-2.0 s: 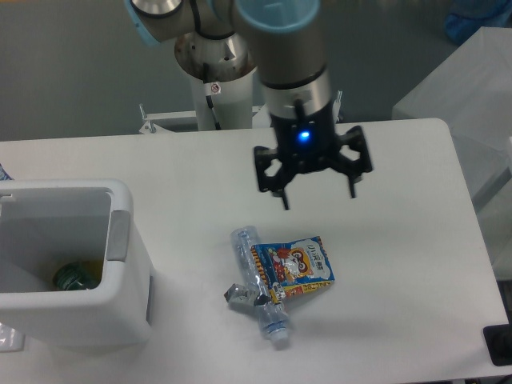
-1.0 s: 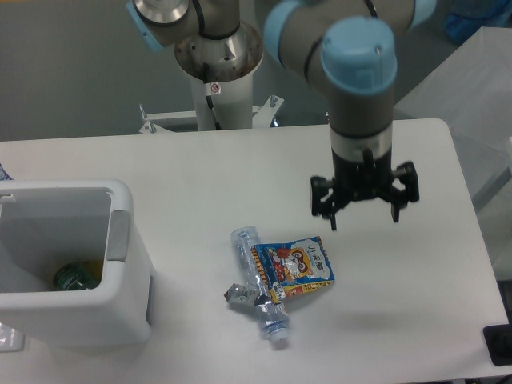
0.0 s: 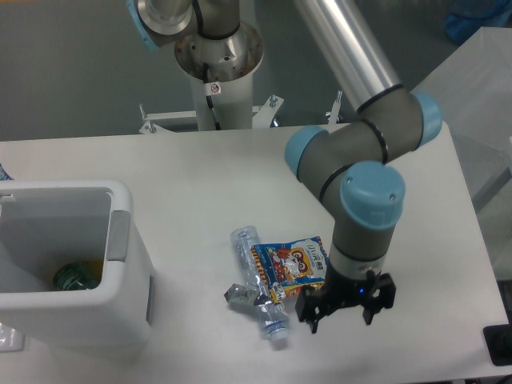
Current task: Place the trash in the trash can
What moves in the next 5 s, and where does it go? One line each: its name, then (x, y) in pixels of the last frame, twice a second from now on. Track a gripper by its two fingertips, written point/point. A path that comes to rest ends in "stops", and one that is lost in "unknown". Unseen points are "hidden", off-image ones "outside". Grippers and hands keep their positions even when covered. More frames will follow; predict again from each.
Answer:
clear plastic bottle: (260, 284) (260, 284) (260, 284) (260, 284) (260, 284) (260, 284) (260, 284) (264, 284) (273, 284) (286, 282) (291, 278)
blue cartoon snack wrapper: (292, 269) (292, 269) (292, 269) (292, 269) (292, 269) (292, 269) (293, 269) (296, 267) (302, 264) (310, 258) (317, 256)
gripper: (366, 322)/(316, 329) (335, 341)/(287, 348) (321, 350)/(275, 358) (306, 344)/(262, 352) (297, 339)/(254, 347) (294, 339)/(258, 346) (287, 340)/(264, 344) (288, 337)/(270, 341) (313, 334)/(296, 339) (328, 336)/(310, 341) (329, 333)/(310, 340)

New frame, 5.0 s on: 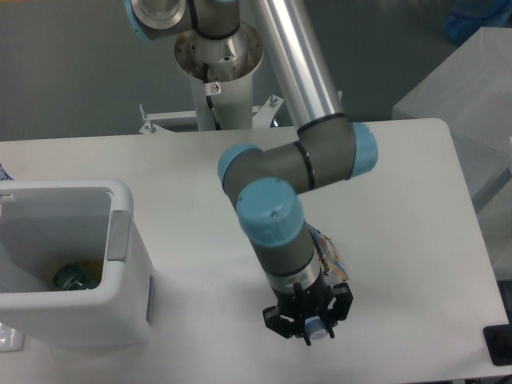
clear plastic bottle: (291, 278) (289, 282) (244, 288) (205, 263) (161, 236) (97, 241) (44, 266) (45, 259) stops
blue cartoon snack wrapper: (317, 256) (323, 262) (326, 266) stops
gripper: (329, 333)/(310, 340) (328, 350)/(305, 357) (280, 356)/(253, 361) (224, 327)/(190, 327) (190, 300)/(153, 299) (76, 292)/(37, 286) outside (40, 276)/outside (287, 257)/(220, 267) (365, 233)/(320, 257) (338, 246)/(295, 259)

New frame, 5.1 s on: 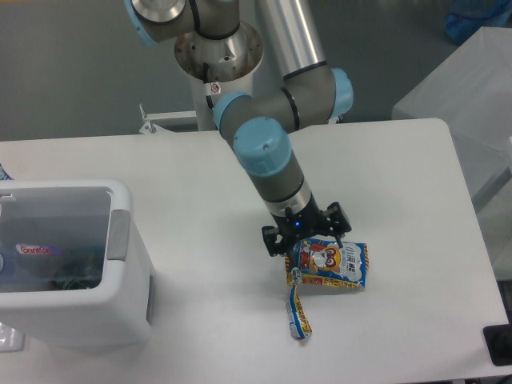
blue cartoon snack wrapper: (326, 266) (326, 266) (327, 265) (329, 265) (328, 265) (337, 265) (328, 269) (313, 274) (225, 265) (107, 230) (47, 217)
gripper: (336, 247)/(294, 259) (314, 253)/(274, 267) (307, 260)/(269, 274) (315, 260)/(278, 274) (316, 260)/(280, 274) (306, 270)/(304, 271) (313, 266)/(313, 266) (313, 258)/(313, 258) (234, 234)/(233, 234) (94, 159)/(93, 159) (17, 155)/(17, 155)

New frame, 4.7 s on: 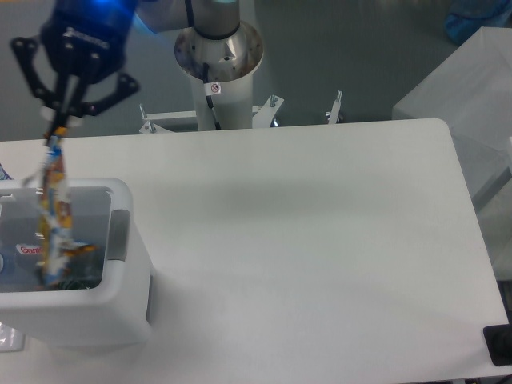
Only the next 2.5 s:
blue cartoon snack wrapper: (54, 214) (41, 218) (34, 223) (46, 227) hidden hidden
gripper: (49, 142)/(49, 142) (22, 164)/(22, 164) (27, 171)/(27, 171) (44, 180)/(43, 180) (66, 199)/(28, 174) (112, 194)/(56, 168)

